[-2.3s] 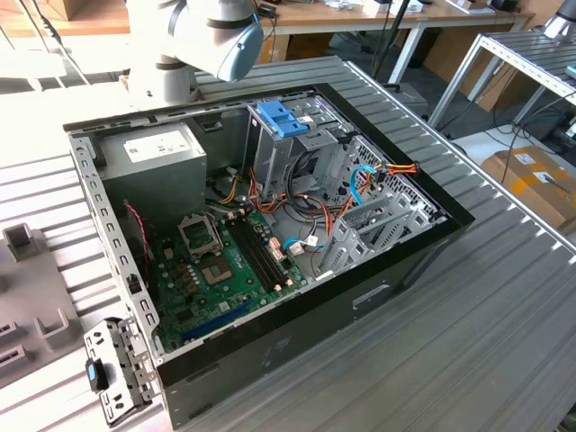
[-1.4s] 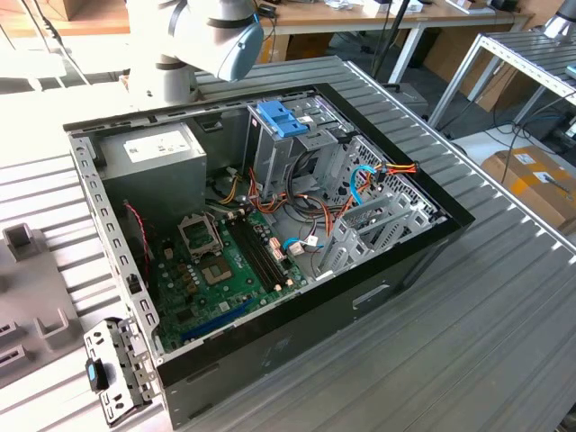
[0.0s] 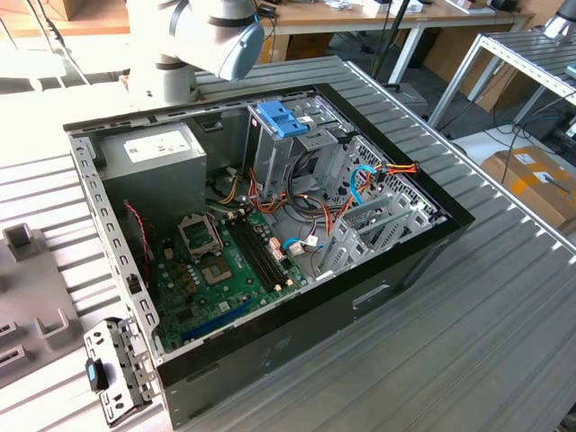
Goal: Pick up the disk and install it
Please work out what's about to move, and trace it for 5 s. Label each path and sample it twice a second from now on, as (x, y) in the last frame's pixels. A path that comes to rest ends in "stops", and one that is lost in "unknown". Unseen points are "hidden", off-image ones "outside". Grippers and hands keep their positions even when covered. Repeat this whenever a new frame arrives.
hard disk in blue caddy: hidden hidden hidden hidden hidden hidden (1, 146) (3, 133) (6, 120) (8, 107) (11, 94)

